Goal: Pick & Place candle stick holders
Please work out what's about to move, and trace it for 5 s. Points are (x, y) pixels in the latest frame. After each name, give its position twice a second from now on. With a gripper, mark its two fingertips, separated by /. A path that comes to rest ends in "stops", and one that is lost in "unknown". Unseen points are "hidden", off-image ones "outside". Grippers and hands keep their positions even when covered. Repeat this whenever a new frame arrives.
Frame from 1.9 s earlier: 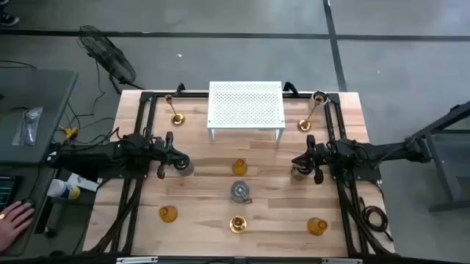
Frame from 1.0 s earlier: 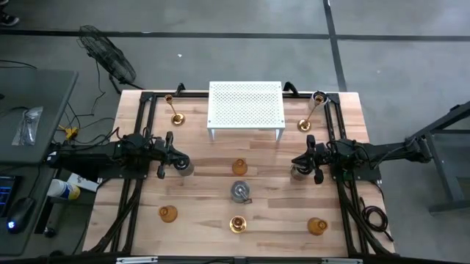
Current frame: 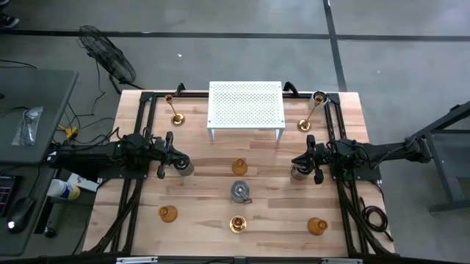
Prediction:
robot's right gripper: (291, 161)/(291, 161) (291, 161)/(291, 161) (291, 161)/(291, 161) (291, 161)/(291, 161) (291, 161)/(291, 161) (291, 162)/(291, 162) (292, 147)/(292, 147) (307, 124)/(310, 121) (313, 116)/(320, 114) (313, 112)/(320, 111) (309, 110)/(317, 110)

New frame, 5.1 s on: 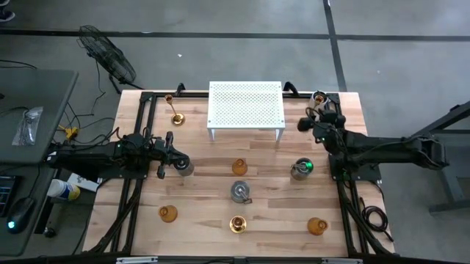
tall gold candlestick holder: (310, 114) (310, 114) (310, 114) (311, 114) (311, 114) (312, 102) (307, 88) (290, 75) (278, 70) stops
robot's right gripper: (309, 110)/(317, 109) (308, 107)/(316, 107) (311, 107)/(315, 107) (312, 107)/(314, 107) (312, 107)/(313, 107) (313, 96)/(314, 96) (306, 80)/(307, 80) (287, 65)/(288, 64) (276, 62)/(277, 62) stops

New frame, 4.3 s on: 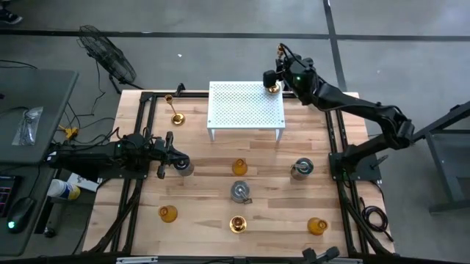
robot's right gripper: (276, 61)/(277, 61) (277, 61)/(277, 61) (276, 61)/(277, 61) (276, 61)/(277, 60) (275, 60)/(276, 60) (274, 62)/(276, 61) (272, 62)/(279, 60) (271, 65)/(281, 62) (279, 84)/(288, 78) (285, 134)/(288, 124) (291, 180)/(287, 168)

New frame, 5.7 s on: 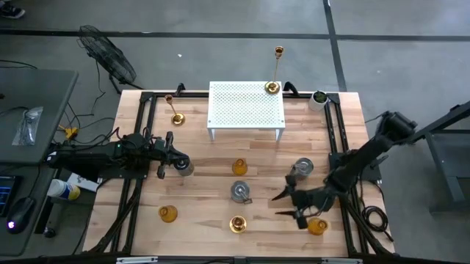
short gold candlestick holder: (238, 224) (238, 224) (238, 224) (238, 224) (238, 224) (238, 223) (230, 231) (233, 190) (246, 133) (248, 111) (251, 89)
robot's right gripper: (275, 214)/(272, 202) (255, 229)/(254, 216) (243, 231)/(244, 218) (235, 226)/(238, 214) (234, 225)/(236, 215) (235, 222)/(236, 218) (228, 227)/(228, 226) (232, 183)/(232, 182) (245, 126)/(245, 125) (253, 93)/(253, 93) (253, 81)/(254, 81)

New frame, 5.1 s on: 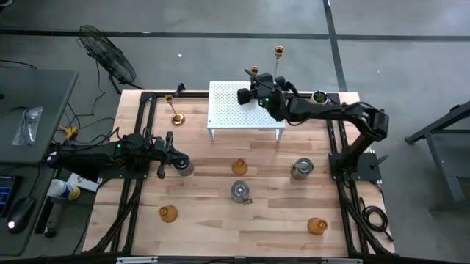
robot's right gripper: (251, 78)/(252, 78) (249, 74)/(250, 74) (248, 74)/(248, 74) (248, 73)/(249, 73) (250, 72)/(250, 72) (249, 72)/(249, 72) (248, 73)/(250, 73) (245, 74)/(251, 73) (239, 78)/(247, 76) (242, 76)/(249, 73) (243, 75)/(251, 73)

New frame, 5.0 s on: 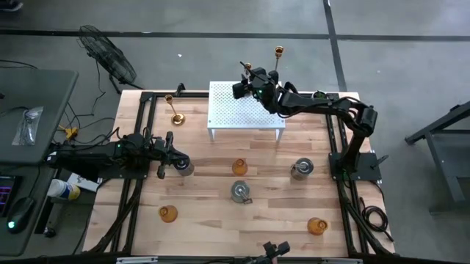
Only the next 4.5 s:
robot's right gripper: (243, 75)/(251, 73) (244, 74)/(252, 71) (244, 76)/(251, 73) (242, 80)/(249, 76) (248, 90)/(255, 85) (259, 119)/(263, 112) (276, 142)/(276, 134) (289, 149)/(289, 141) (293, 151)/(292, 143) (292, 156)/(291, 148)

